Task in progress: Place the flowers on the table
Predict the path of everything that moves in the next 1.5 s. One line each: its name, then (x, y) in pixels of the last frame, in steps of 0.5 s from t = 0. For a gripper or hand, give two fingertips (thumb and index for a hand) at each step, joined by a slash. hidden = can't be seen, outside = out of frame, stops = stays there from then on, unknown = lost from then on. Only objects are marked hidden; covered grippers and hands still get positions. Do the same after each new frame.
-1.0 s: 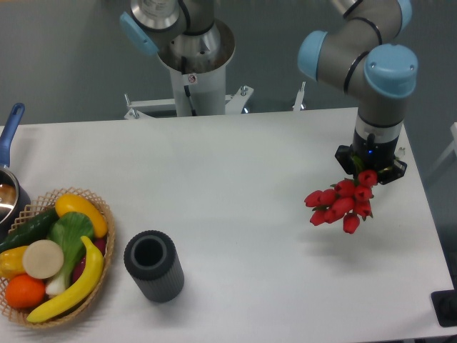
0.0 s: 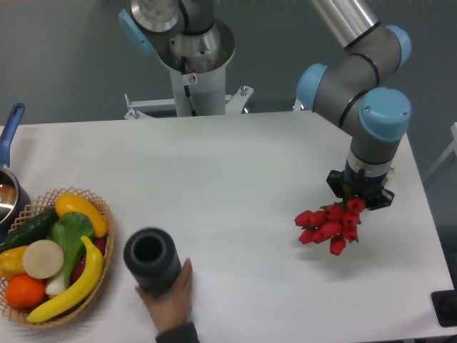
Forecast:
red tulip bouquet: (338, 218) (331, 229) (339, 247) (343, 252)
dark ribbed cylindrical vase: (153, 262) (178, 203) stops
human hand: (137, 289)/(189, 260) (161, 227)/(205, 213) outside outside
gripper: (357, 212)/(350, 209) (350, 217)/(335, 210) (358, 223)/(322, 206) (377, 200)/(339, 186)

